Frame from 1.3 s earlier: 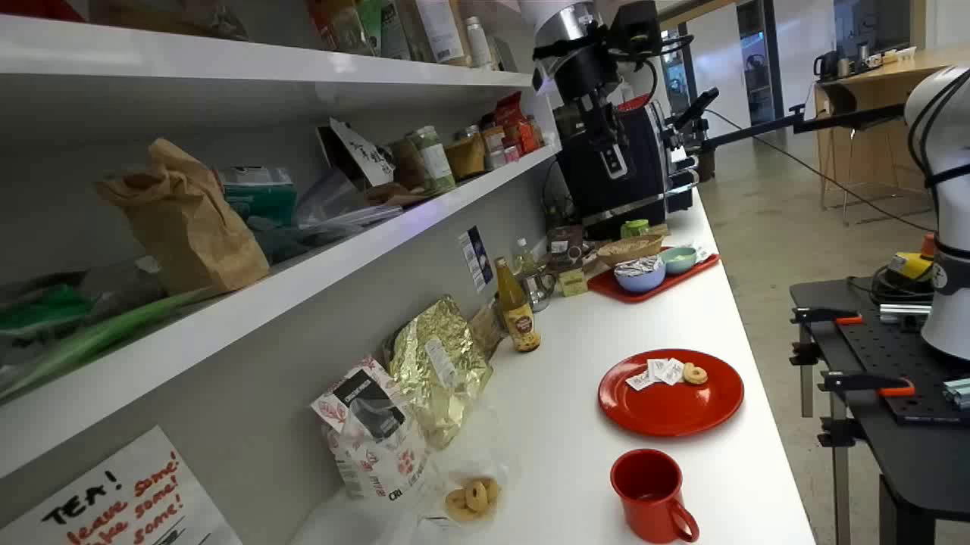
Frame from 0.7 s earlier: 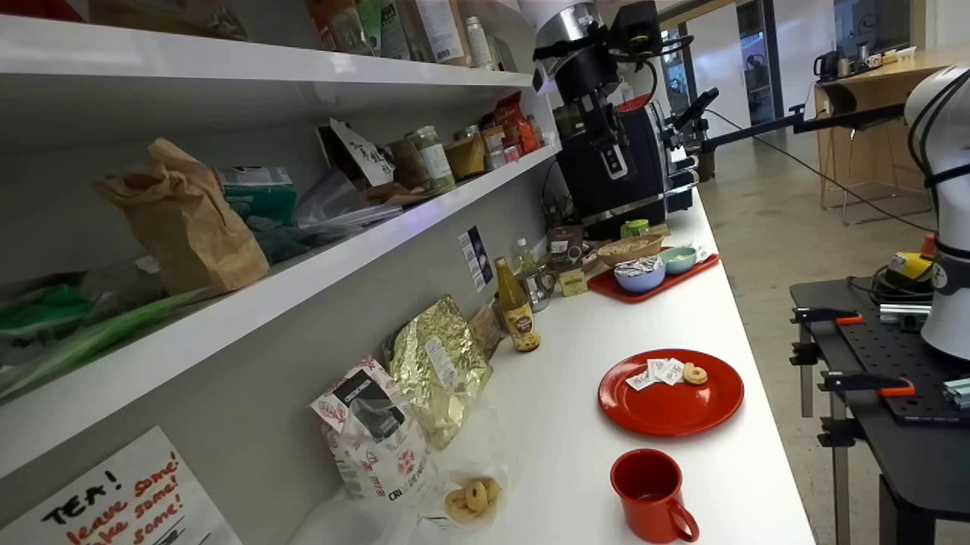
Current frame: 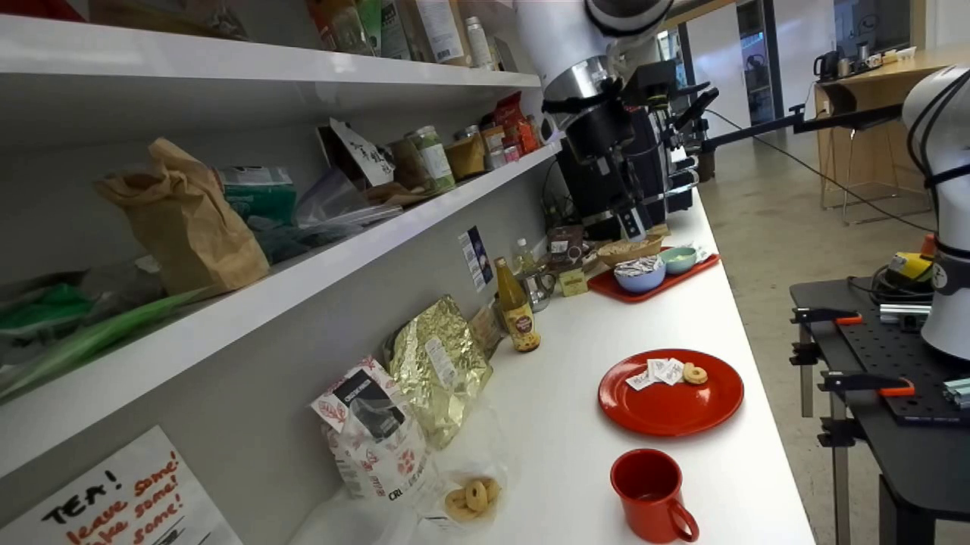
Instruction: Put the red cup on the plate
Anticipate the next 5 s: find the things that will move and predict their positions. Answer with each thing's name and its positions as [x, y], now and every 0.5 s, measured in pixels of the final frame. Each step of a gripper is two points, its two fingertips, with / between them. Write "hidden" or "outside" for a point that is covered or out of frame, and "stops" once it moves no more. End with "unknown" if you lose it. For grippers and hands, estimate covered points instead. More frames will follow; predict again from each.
red cup: [652, 495] [652, 495] [652, 495] [652, 495] [652, 495] [652, 495] [652, 495] [652, 495] [653, 491] [655, 484] [656, 472]
gripper: [644, 230]/[637, 240] [648, 283]/[632, 305] [634, 307]/[612, 334] [637, 347]/[615, 380] [655, 383]/[637, 423] [684, 416]/[669, 466] [677, 422]/[661, 474] [668, 423]/[650, 473] [679, 431]/[663, 480] [674, 438]/[661, 471] [670, 449]/[668, 454]

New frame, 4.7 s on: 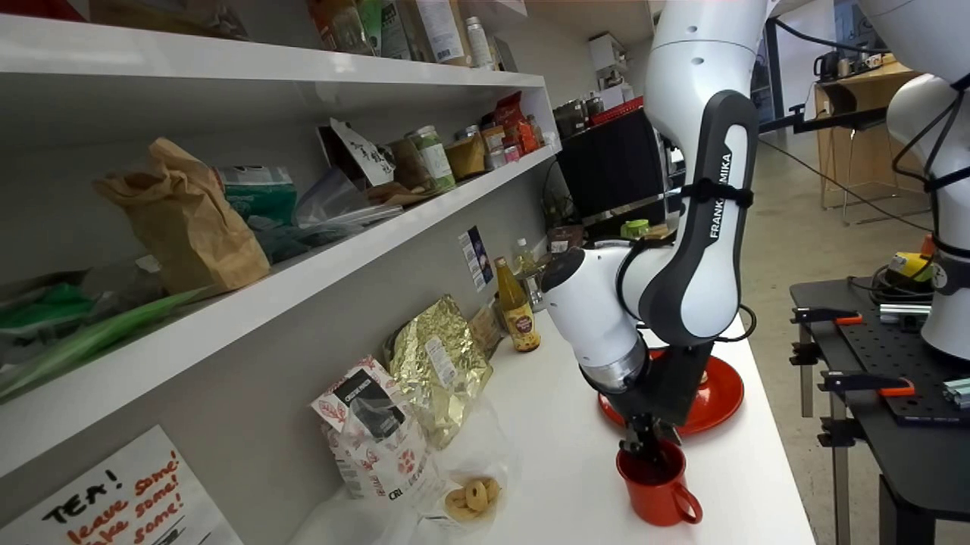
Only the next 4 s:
red cup: [656, 481] [654, 465] [615, 430] [608, 388] [637, 368] [661, 365] [679, 374] [681, 380] [682, 386]
gripper: [672, 442]/[663, 465] [666, 447]/[665, 451] [630, 414]/[628, 417] [619, 373]/[617, 375] [651, 353]/[649, 356] [678, 352]/[676, 355] [692, 362]/[690, 364] [695, 373]/[693, 375] [699, 369]/[689, 381]

